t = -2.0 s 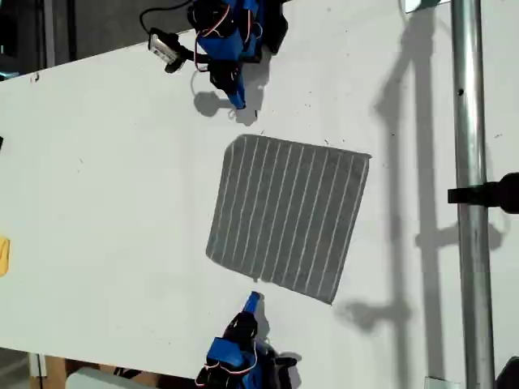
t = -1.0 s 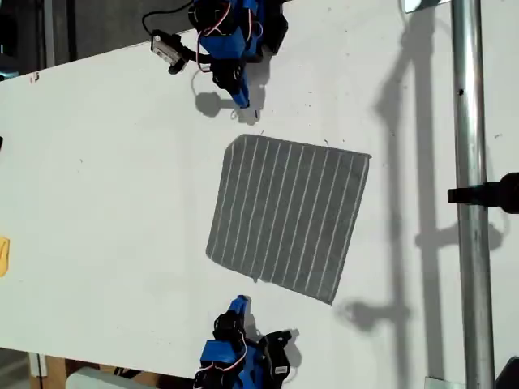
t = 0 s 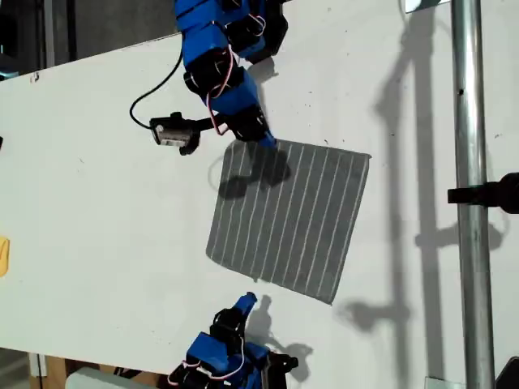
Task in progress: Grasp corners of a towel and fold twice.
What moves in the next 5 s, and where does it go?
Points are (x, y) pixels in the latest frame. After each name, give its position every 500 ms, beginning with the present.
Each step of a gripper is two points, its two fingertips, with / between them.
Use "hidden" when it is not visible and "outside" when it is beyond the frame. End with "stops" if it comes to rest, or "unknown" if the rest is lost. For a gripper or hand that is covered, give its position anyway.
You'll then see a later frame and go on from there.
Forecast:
robot's left gripper: (252, 295)/(252, 295) (267, 291)/(267, 291) (272, 292)/(272, 292) (272, 291)/(272, 291) (273, 291)/(273, 291) (273, 291)/(273, 291) (273, 291)/(273, 291) (271, 292)/(271, 292) (282, 297)/(303, 286) (302, 289)/(326, 277) (315, 290)/(337, 277)
robot's right gripper: (268, 146)/(268, 145) (304, 155)/(304, 155) (315, 153)/(305, 137) (328, 145)/(306, 120) (338, 153)/(318, 131) (341, 155)/(321, 134) (345, 159)/(343, 156) (344, 160)/(344, 160) stops

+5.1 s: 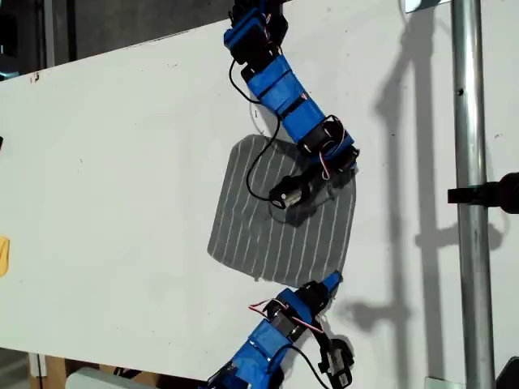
grey striped towel: (285, 216) (285, 215) (280, 212) (280, 210) (280, 207) (264, 207) (246, 207) (237, 204) (247, 204) stops
robot's left gripper: (316, 290)/(337, 278) (319, 288)/(329, 282) (320, 281)/(320, 281) (318, 272)/(318, 272) (300, 268)/(301, 268) (254, 265)/(255, 264) (218, 261)/(218, 261) (215, 261)/(215, 261) (241, 266)/(242, 266) (245, 268)/(245, 267) (249, 262)/(250, 261)
robot's right gripper: (342, 163)/(342, 162) (342, 163)/(342, 163) (340, 164)/(339, 163) (331, 163)/(331, 163) (315, 156)/(314, 156) (261, 151)/(261, 150) (224, 154)/(224, 153) (214, 142)/(214, 142) (240, 144)/(240, 144) (258, 150)/(258, 149) (255, 141)/(255, 140)

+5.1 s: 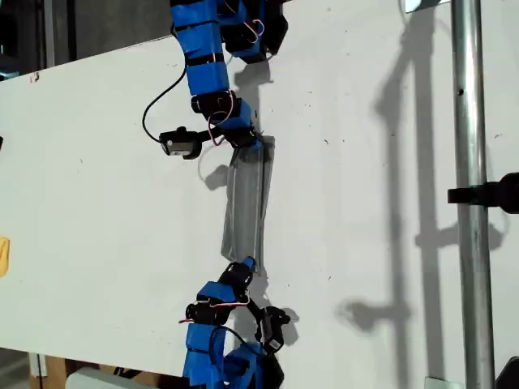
grey striped towel: (247, 203) (247, 203) (248, 203) (248, 203) (248, 203) (248, 203) (248, 203) (248, 204) (246, 212) (249, 192) (253, 168)
robot's left gripper: (249, 261)/(249, 260) (247, 262)/(247, 261) (240, 270)/(250, 251) (225, 294)/(226, 293) (256, 294)/(256, 294) stops
robot's right gripper: (256, 141)/(256, 141) (259, 143)/(259, 142) (253, 125)/(248, 104) (249, 97)/(251, 85) (249, 96)/(251, 87) (244, 98)/(250, 78) (250, 118)/(254, 88) (259, 134)/(264, 106) (252, 159)/(252, 142) (248, 135)/(248, 133) (247, 120)/(247, 119)

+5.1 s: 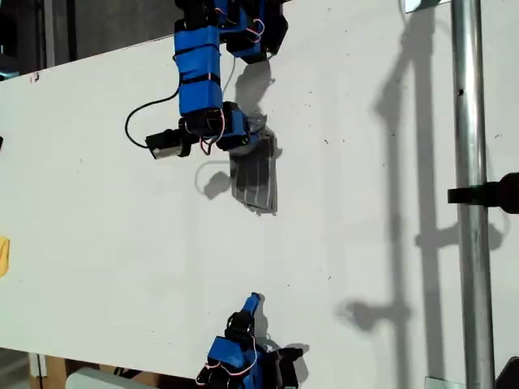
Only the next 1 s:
grey striped towel: (254, 165) (251, 193) (251, 205)
robot's right gripper: (249, 126)/(249, 125) (252, 178)/(251, 173) (204, 228)/(200, 208)

